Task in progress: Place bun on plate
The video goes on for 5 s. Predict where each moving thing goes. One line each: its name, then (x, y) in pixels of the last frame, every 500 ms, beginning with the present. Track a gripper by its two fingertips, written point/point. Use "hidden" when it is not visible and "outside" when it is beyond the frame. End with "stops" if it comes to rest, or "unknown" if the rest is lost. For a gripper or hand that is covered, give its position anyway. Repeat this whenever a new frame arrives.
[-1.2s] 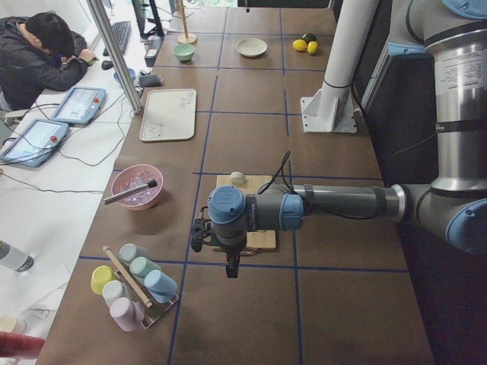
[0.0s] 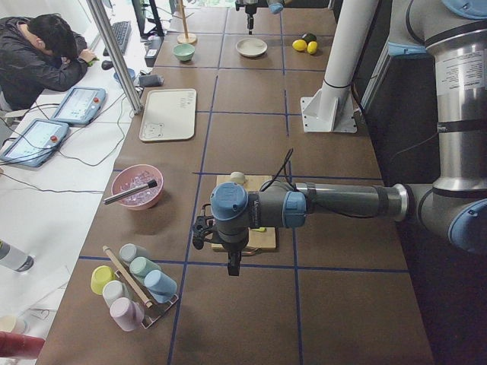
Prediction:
cream round plate: (251, 47) (252, 48) (252, 50) (253, 51) (246, 70) (241, 88) (242, 101) (242, 113) stops
robot's left gripper: (236, 270)/(239, 242) (237, 271)/(239, 243) (239, 272)/(241, 244) (240, 272)/(242, 244) (240, 272)/(242, 244) (240, 272)/(242, 244) (240, 272)/(242, 244) (238, 270)/(241, 242) (234, 267)/(237, 239) (219, 258)/(226, 232) (210, 253)/(219, 227)
robot's right gripper: (250, 35)/(249, 30) (253, 43)/(252, 38) (253, 44)/(252, 43) (250, 43)/(250, 43) (241, 54)/(241, 54) (240, 83)/(240, 83) (241, 98)/(241, 97) (240, 93)/(241, 88) (234, 62)/(235, 54) (237, 32)/(233, 24) (247, 9)/(242, 2)

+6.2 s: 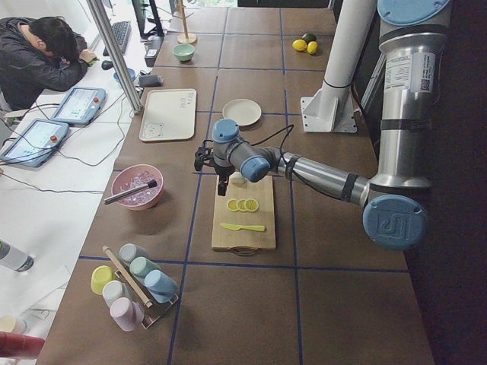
white bun: (237, 178) (237, 178) (237, 178) (237, 178) (237, 169) (237, 147) (241, 124) (244, 113) stops
robot's left gripper: (223, 196)/(227, 176) (234, 182)/(237, 165) (234, 185)/(237, 169) (234, 186)/(237, 175) (235, 181)/(235, 177) (232, 155)/(232, 153) (241, 126)/(241, 123) (243, 111)/(242, 108) (243, 113)/(242, 105) (241, 114)/(238, 102) (239, 125)/(241, 112)

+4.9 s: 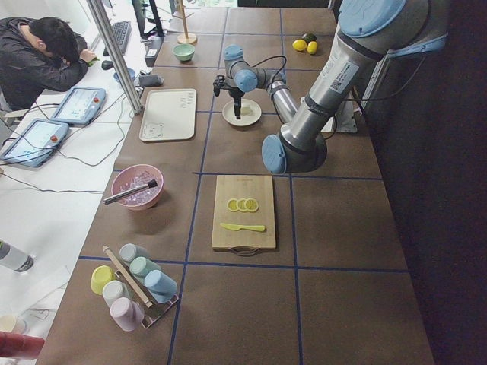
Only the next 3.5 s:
robot's left gripper: (239, 120)/(240, 108) (238, 145)/(245, 131) (227, 200)/(237, 180) (228, 258)/(236, 231) (235, 271)/(241, 242) (237, 277)/(243, 248) (237, 284)/(243, 255) (237, 284)/(243, 255)

